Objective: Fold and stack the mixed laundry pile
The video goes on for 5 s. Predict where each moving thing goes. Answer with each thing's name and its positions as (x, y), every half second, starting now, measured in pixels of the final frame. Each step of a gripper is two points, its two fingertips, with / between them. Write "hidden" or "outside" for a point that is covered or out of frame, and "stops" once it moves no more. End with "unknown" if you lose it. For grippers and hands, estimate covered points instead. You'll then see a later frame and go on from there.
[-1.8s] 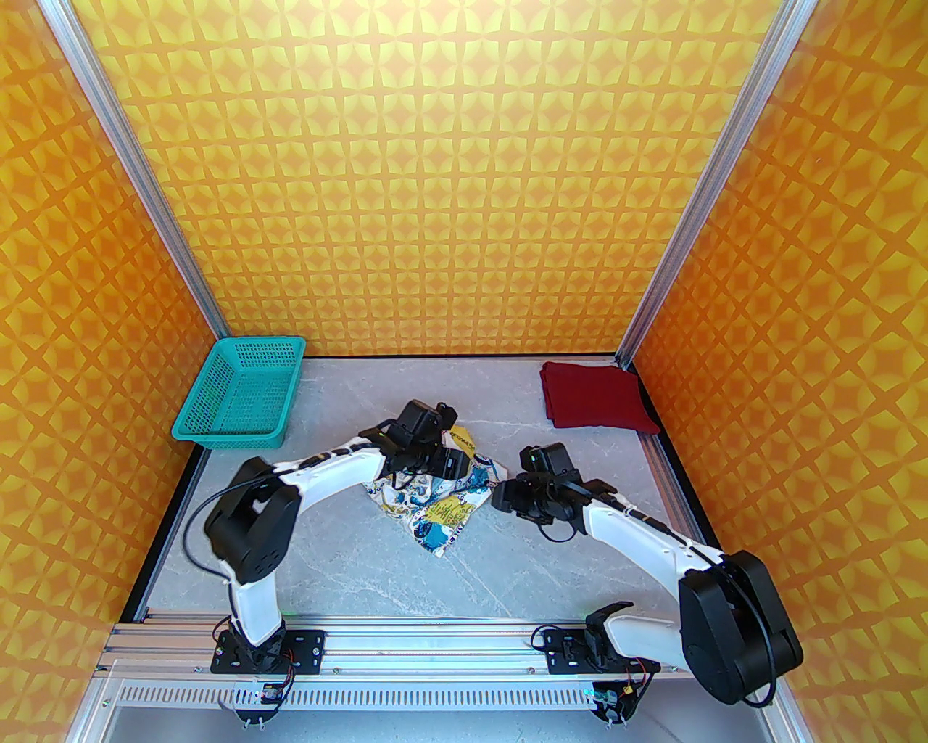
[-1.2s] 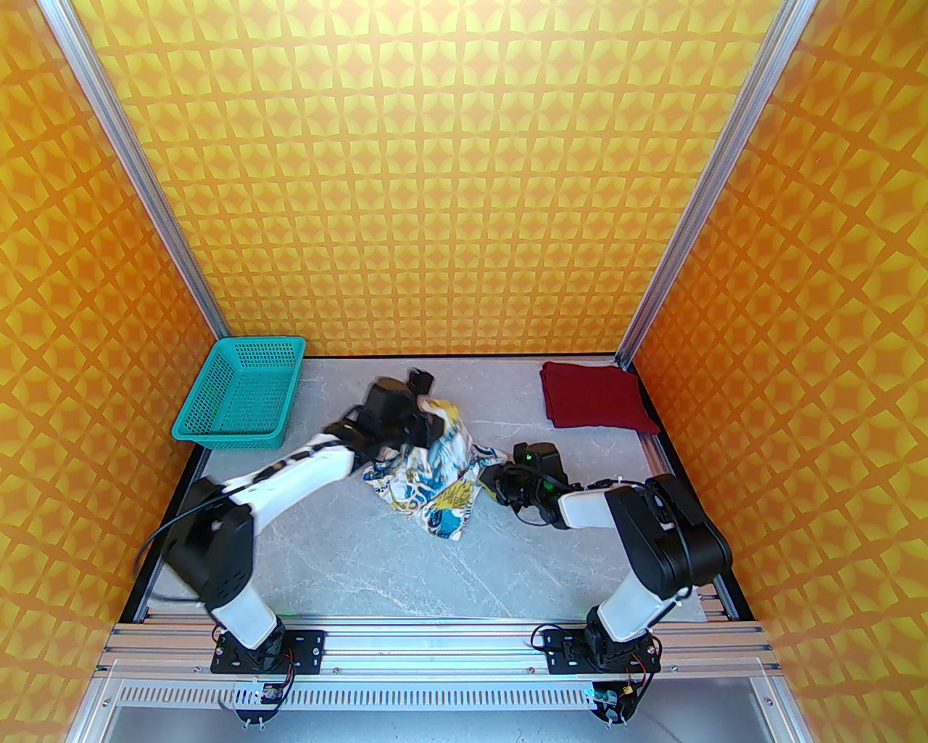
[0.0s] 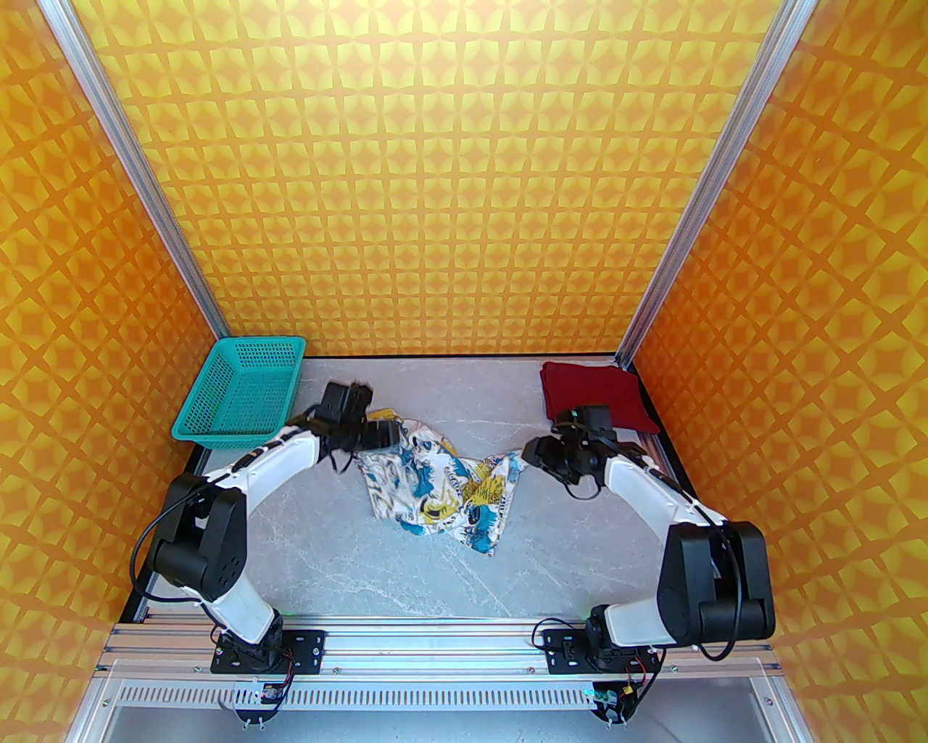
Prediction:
white, blue and yellow printed shorts: (438, 483) (438, 482) (438, 482) (436, 482) (436, 482) (435, 477) (420, 475) (434, 392) (406, 402) (435, 480) (446, 510)
left gripper: (405, 428)/(403, 443) (403, 477)/(402, 493) (403, 498)/(400, 515) (402, 508)/(397, 522) (402, 509)/(400, 515) (392, 470)/(390, 476) (352, 434)/(352, 440) (348, 328)/(348, 335) (249, 350)/(252, 360) (337, 391)/(336, 400) (376, 424)/(373, 434)
right gripper: (521, 451)/(522, 459) (497, 483)/(499, 501) (477, 520)/(480, 538) (481, 530)/(486, 549) (476, 535)/(477, 543) (496, 477)/(497, 483) (550, 437)/(550, 443) (560, 344)/(560, 350) (648, 347)/(645, 356) (560, 390)/(560, 398) (519, 433)/(521, 442)

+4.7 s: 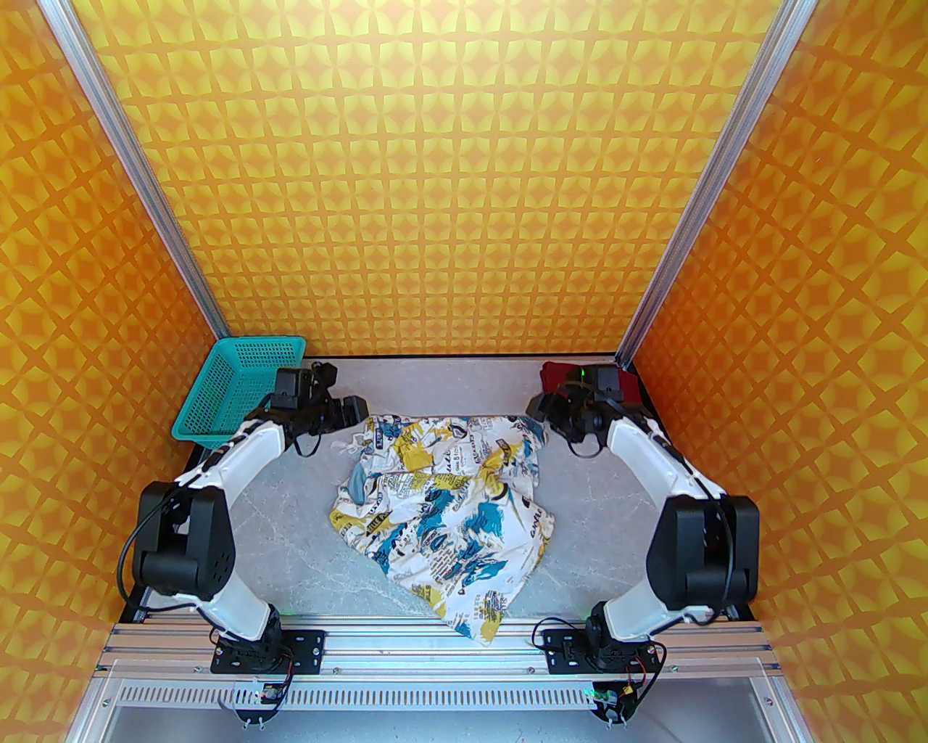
white, blue and yellow printed shorts: (447, 511) (445, 510) (444, 509) (443, 509) (443, 508) (444, 503) (447, 500) (448, 494) (448, 478) (443, 460) (458, 506)
left gripper: (373, 408)/(370, 416) (379, 435)/(376, 445) (384, 463)/(382, 475) (387, 474)/(384, 485) (388, 481)/(385, 490) (389, 472)/(386, 484) (396, 471)/(392, 486) (394, 480)/(391, 492) (376, 457)/(374, 465) (372, 434)/(372, 442) (386, 497)/(384, 508)
right gripper: (525, 408)/(526, 415) (515, 451)/(517, 461) (505, 494)/(508, 506) (491, 521)/(493, 532) (475, 544)/(476, 552) (490, 527)/(492, 536) (501, 520)/(504, 533) (492, 536)/(494, 549) (507, 491)/(509, 499) (538, 461)/(538, 470) (529, 508)/(531, 521)

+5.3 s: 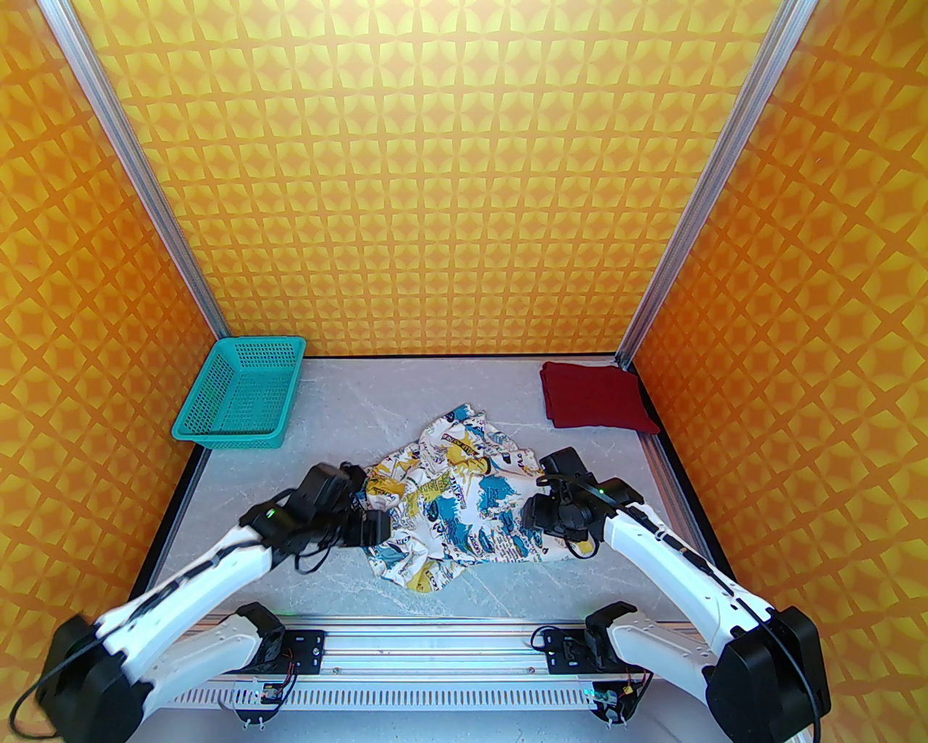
white, blue and yellow printed shorts: (458, 506) (458, 506) (458, 506) (458, 506) (458, 506) (458, 508) (463, 472) (491, 480) (519, 488) (504, 476) (470, 467)
left gripper: (394, 520)/(392, 537) (405, 511)/(400, 525) (409, 520)/(407, 533) (431, 533)/(428, 548) (439, 550)/(435, 563) (431, 563)/(429, 569) (412, 470)/(412, 477) (439, 505)/(437, 513) (467, 540)/(463, 549) (431, 498)/(427, 506) (397, 455)/(395, 462)
right gripper: (519, 508)/(522, 524) (470, 506)/(473, 522) (496, 501)/(499, 517) (502, 496)/(505, 512) (536, 506)/(545, 525) (552, 527)/(555, 537) (564, 434)/(564, 440) (571, 441)/(572, 447) (579, 448)/(580, 454) (572, 452)/(574, 458) (552, 484)/(553, 490)

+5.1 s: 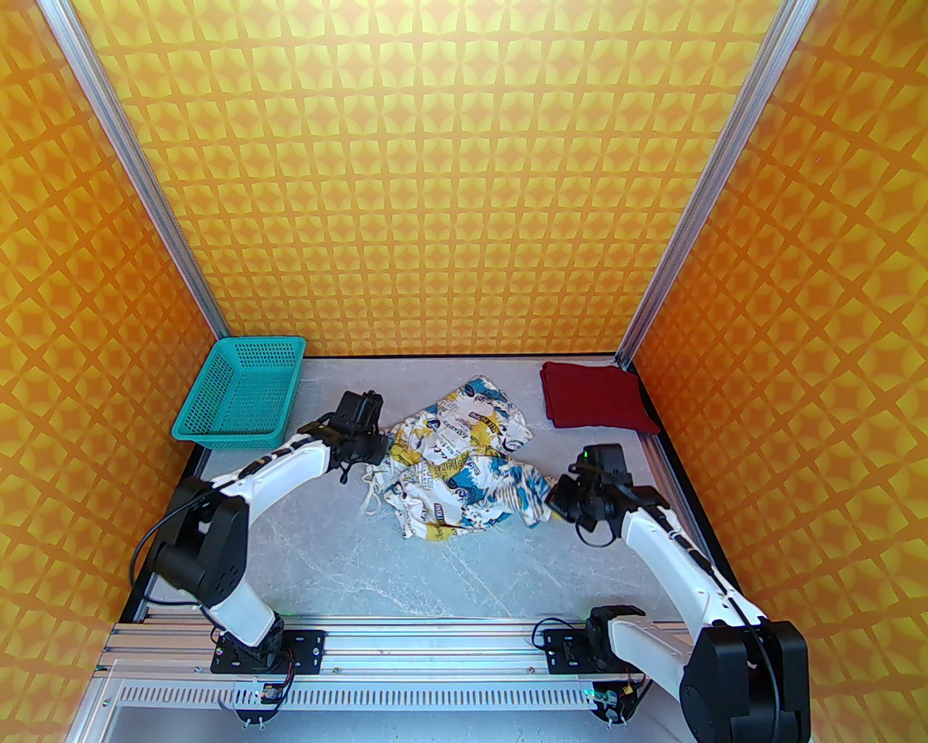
white, blue and yellow printed shorts: (458, 466) (458, 466) (458, 466) (458, 467) (461, 466) (477, 462) (451, 483) (461, 457) (456, 438) (443, 472) (449, 502)
left gripper: (392, 446)/(390, 453) (412, 491)/(405, 508) (423, 526)/(416, 541) (425, 534)/(419, 546) (416, 528)/(415, 534) (399, 469)/(397, 476) (355, 450)/(354, 457) (373, 383)/(373, 390) (376, 388)/(376, 395) (339, 426)/(339, 434) (393, 392)/(393, 398)
right gripper: (544, 499)/(545, 505) (543, 495)/(557, 518) (549, 489)/(567, 517) (555, 488)/(577, 520) (563, 495)/(574, 522) (596, 429)/(597, 435) (618, 406)/(619, 412) (612, 391)/(613, 396) (611, 390)/(612, 396) (615, 406)/(615, 413) (547, 407)/(550, 414)

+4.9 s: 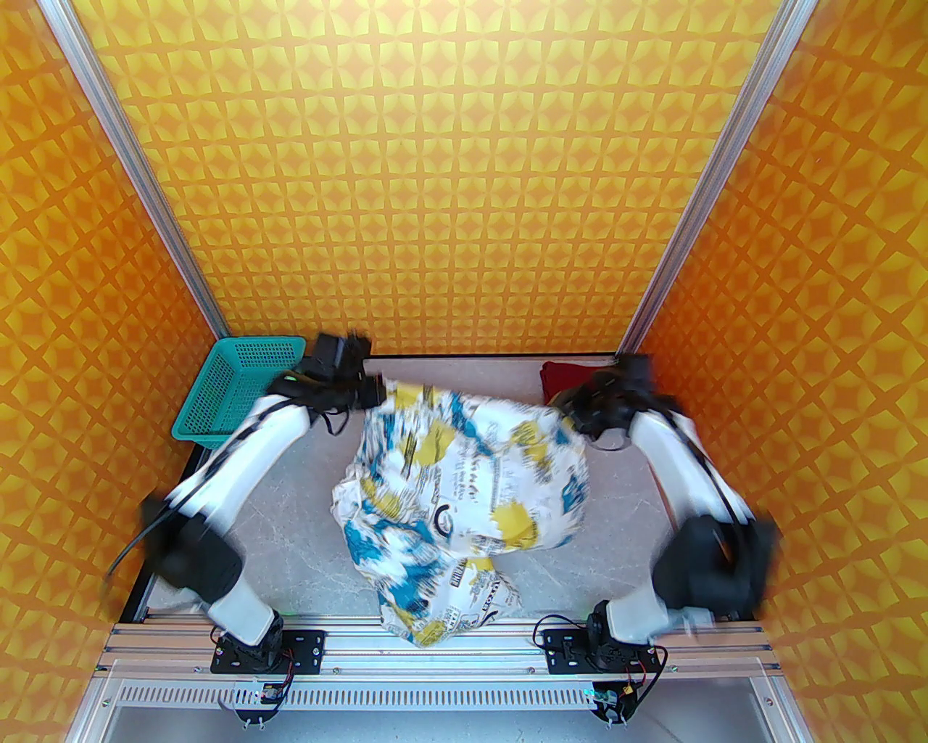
white, blue and yellow printed shorts: (452, 501) (438, 505) (434, 506) (427, 495) (420, 478) (417, 470) (390, 483) (390, 486) (389, 485) (388, 484) (399, 473)
left gripper: (393, 389)/(393, 395) (394, 403)/(393, 409) (392, 405)/(391, 411) (376, 398)/(375, 403) (359, 392)/(358, 397) (346, 392)/(346, 398) (336, 401)/(335, 407) (355, 402)/(353, 408) (352, 401)/(350, 406) (349, 400)/(348, 405) (346, 389)/(346, 395)
right gripper: (551, 401)/(552, 406) (533, 431)/(540, 444) (533, 440)/(537, 449) (533, 426)/(535, 432) (541, 413)/(542, 419) (556, 402)/(558, 408) (558, 421)/(562, 431) (502, 453)/(518, 477) (494, 456)/(504, 472) (486, 459)/(490, 468) (505, 423)/(507, 428)

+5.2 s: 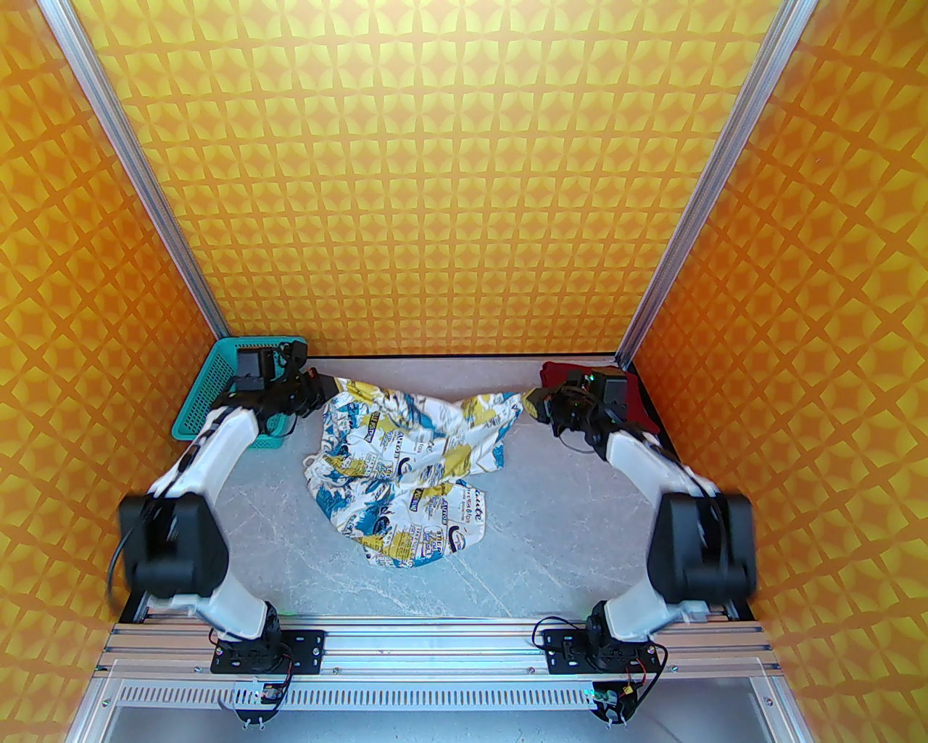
white, blue and yellow printed shorts: (407, 466) (412, 461) (412, 461) (412, 461) (420, 448) (426, 459) (429, 472) (429, 472) (427, 473) (420, 482) (419, 482)
left gripper: (345, 383)/(345, 389) (345, 380)/(328, 408) (345, 438)/(332, 459) (332, 467)/(328, 473) (328, 437)/(326, 443) (331, 427)/(329, 432) (343, 441)/(333, 462) (333, 466)/(326, 480) (325, 474)/(322, 481) (326, 483)/(320, 501) (364, 441)/(344, 467)
right gripper: (521, 398)/(522, 403) (516, 389)/(525, 416) (483, 473)/(499, 495) (465, 508)/(476, 524) (502, 446)/(503, 453) (513, 424)/(515, 431) (505, 479)/(510, 497) (480, 526)/(486, 543) (480, 553)/(483, 562) (508, 559)/(510, 572) (463, 534)/(467, 553)

